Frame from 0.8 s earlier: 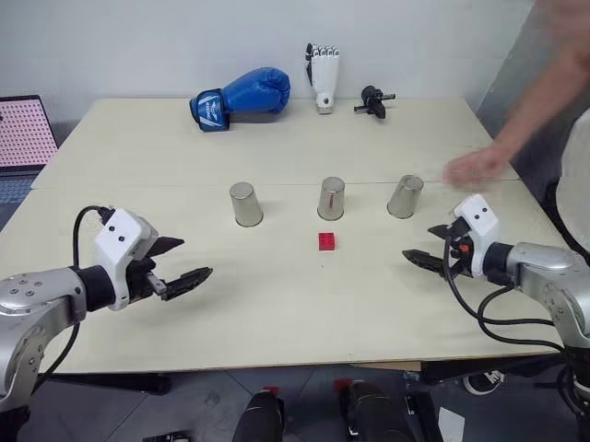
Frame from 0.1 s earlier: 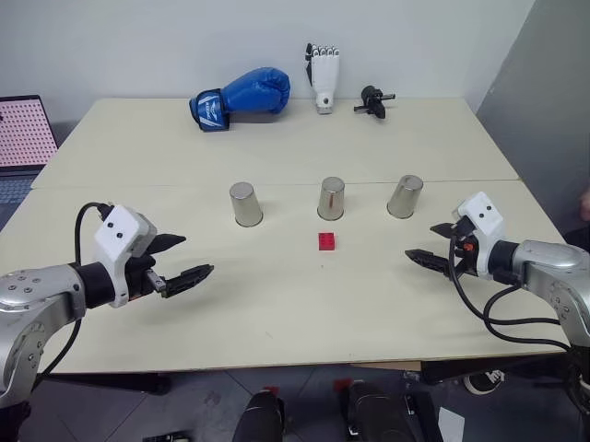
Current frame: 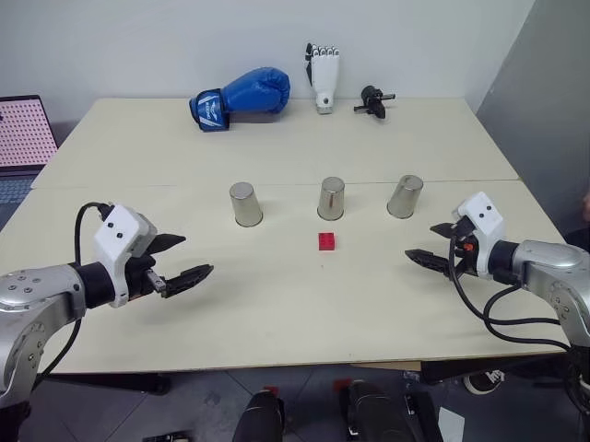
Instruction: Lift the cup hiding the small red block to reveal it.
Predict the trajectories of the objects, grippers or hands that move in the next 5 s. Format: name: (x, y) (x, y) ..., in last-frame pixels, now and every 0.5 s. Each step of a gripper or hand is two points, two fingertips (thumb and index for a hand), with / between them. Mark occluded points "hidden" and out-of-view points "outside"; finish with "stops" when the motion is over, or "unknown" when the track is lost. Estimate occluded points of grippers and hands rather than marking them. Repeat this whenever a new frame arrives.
steel cup: (331, 199) (331, 199) (331, 199) (339, 199) (369, 201) (398, 204) (410, 204) (410, 204) (414, 205) (411, 204) (405, 201)
steel cup: (405, 197) (405, 197) (405, 197) (401, 198) (373, 199) (346, 200) (335, 200) (335, 200) (338, 200) (336, 200) (331, 200)
left gripper: (214, 267)/(186, 239) (214, 266)/(185, 237) (213, 264)/(185, 235) (213, 263)/(184, 235) (212, 263)/(184, 234) (211, 263)/(183, 234) (212, 263)/(184, 234) (215, 263)/(187, 234) (246, 265)/(221, 234) (312, 257)/(289, 223) (344, 249)/(322, 215)
right gripper: (405, 252)/(430, 229) (405, 251)/(430, 227) (404, 250)/(430, 227) (405, 248)/(431, 226) (406, 247)/(432, 225) (407, 246)/(433, 224) (406, 245)/(432, 223) (402, 242)/(428, 221) (402, 238)/(428, 218) (393, 220)/(422, 204) (389, 198)/(419, 188)
hand on the left: outside outside outside outside outside (360, 174)/(332, 207) (384, 150)/(374, 169) outside outside outside outside
hand on the right: (586, 219)/(584, 206) outside outside (354, 206)/(322, 198) (385, 208)/(353, 197) (415, 210)/(384, 196) (431, 203)/(392, 195) outside outside outside outside

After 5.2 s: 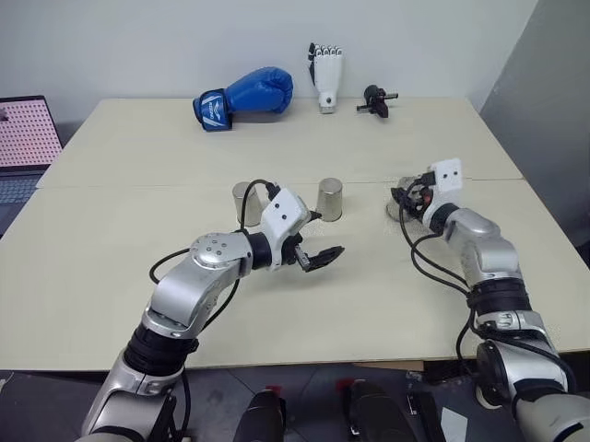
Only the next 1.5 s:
steel cup: (404, 200) (444, 182) (442, 203) (442, 203)
left gripper: (345, 248)/(323, 215) (340, 248)/(317, 215) (335, 252)/(313, 218) (312, 264)/(291, 229)
right gripper: (391, 191)/(419, 184) (428, 174)/(457, 167) (427, 196)/(459, 189) (443, 201)/(480, 190)

